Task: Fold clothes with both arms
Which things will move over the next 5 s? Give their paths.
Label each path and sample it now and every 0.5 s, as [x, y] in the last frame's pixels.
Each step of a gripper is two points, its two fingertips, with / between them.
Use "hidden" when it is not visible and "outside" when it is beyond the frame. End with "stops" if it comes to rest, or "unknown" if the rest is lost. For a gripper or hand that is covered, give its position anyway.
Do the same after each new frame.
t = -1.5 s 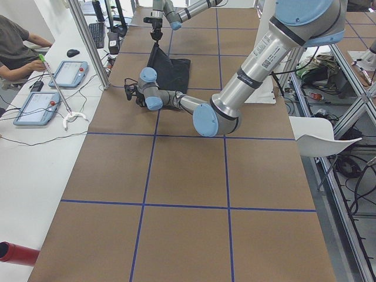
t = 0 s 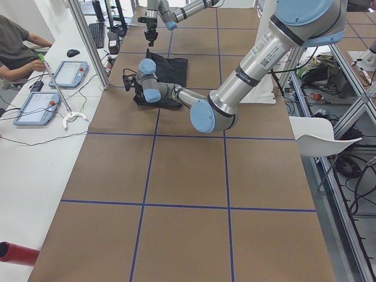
black garment: [160, 82] [160, 82] [160, 82] [160, 82] [160, 82] [160, 82] [160, 82] [164, 81] [171, 79] [183, 78] [192, 79]
robot's left gripper: [137, 95]/[137, 92] [135, 96]/[132, 83] [135, 94]/[131, 80] [135, 92]/[132, 78] [136, 92]/[133, 78] stops
robot's right gripper: [151, 46]/[152, 46] [150, 43]/[156, 43] [163, 49]/[170, 48] [176, 60]/[182, 58] [180, 59]/[186, 57] [182, 62]/[188, 59] [181, 62]/[187, 59] [185, 61]/[186, 60] [199, 54]/[199, 54] [216, 54]/[216, 54] [230, 56]/[230, 56]

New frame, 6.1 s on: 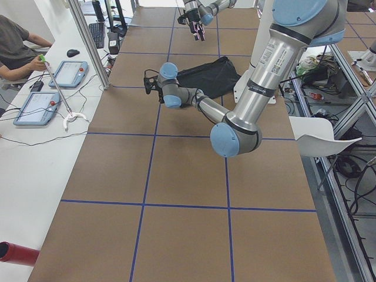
black garment: [203, 82] [203, 82] [203, 82] [203, 82] [203, 82] [200, 82] [192, 84] [186, 86] [181, 87] [176, 88] [175, 88]
robot's left gripper: [159, 100]/[157, 86] [176, 106]/[174, 92] [181, 108]/[179, 97] [181, 107]/[180, 100] [181, 104]/[181, 101] [177, 100]/[177, 99] [155, 97]/[154, 97] [142, 93]/[142, 93] [136, 90]/[136, 89] [135, 90]/[135, 89] [132, 88]/[131, 81]
robot's right gripper: [199, 40]/[204, 40] [190, 36]/[196, 37] [188, 36]/[194, 37] [188, 35]/[194, 37] [188, 35]/[194, 37] [187, 35]/[193, 36] [185, 34]/[191, 36] [184, 33]/[190, 35] [182, 33]/[189, 34] [181, 33]/[188, 35] [181, 36]/[188, 37]

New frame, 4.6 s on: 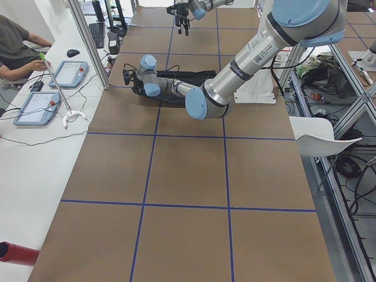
robot's left gripper: [135, 90]/[135, 89] [131, 87]/[130, 79] [130, 89]/[129, 75] [132, 94]/[132, 80] [134, 100]/[133, 86] stops
robot's right gripper: [181, 34]/[187, 35] [182, 37]/[188, 39] [185, 47]/[189, 47] [189, 62]/[193, 59] [192, 70]/[194, 65] [189, 73]/[189, 70] [187, 74]/[187, 72] [186, 72]/[186, 71] [187, 71]/[187, 71] [187, 72]/[187, 70] [185, 75]/[186, 72]

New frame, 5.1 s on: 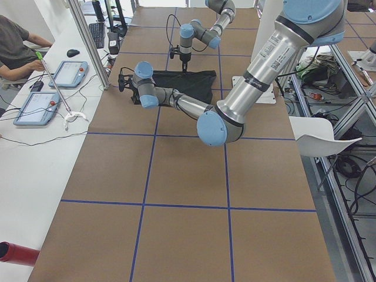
black garment: [175, 88] [175, 88] [175, 88] [175, 87] [175, 87] [177, 83] stops
robot's right gripper: [185, 75]/[185, 72] [184, 75]/[184, 73] [184, 75]/[184, 72] [183, 73]/[184, 73] [182, 71]/[182, 71] [185, 63]/[185, 63] [188, 63]/[188, 59] [193, 65]/[194, 58] [202, 69]/[203, 61] [205, 70]/[205, 61] [205, 68]/[205, 59]

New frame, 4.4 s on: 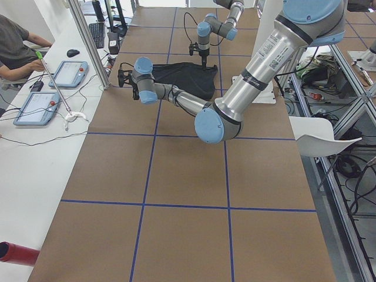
robot's left gripper: [135, 97]/[134, 82] [135, 96]/[134, 82] [135, 95]/[135, 81] [136, 94]/[135, 80] [136, 92]/[135, 78] [134, 88]/[133, 73] [133, 81]/[133, 66] [133, 78]/[133, 63] [133, 77]/[133, 62] [133, 74]/[133, 59] [132, 72]/[132, 58]
robot's right gripper: [205, 70]/[205, 61] [205, 68]/[205, 60] [204, 65]/[204, 57] [202, 62]/[202, 53] [200, 58]/[199, 50] [191, 65]/[190, 56] [184, 66]/[182, 57] [183, 67]/[182, 58] [181, 64]/[179, 55] [179, 56]/[177, 47] [175, 52]/[173, 44]

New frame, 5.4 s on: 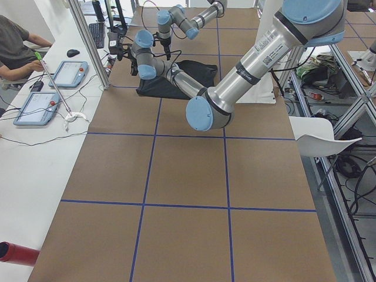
robot's right gripper: [169, 59]/[167, 50] [164, 65]/[161, 57] [164, 67]/[161, 59] [165, 69]/[163, 60] [165, 66]/[162, 58] [165, 56]/[162, 48] [163, 52]/[160, 44] [159, 60]/[156, 52] [158, 64]/[155, 56] [157, 59]/[153, 50] [156, 53]/[153, 46]

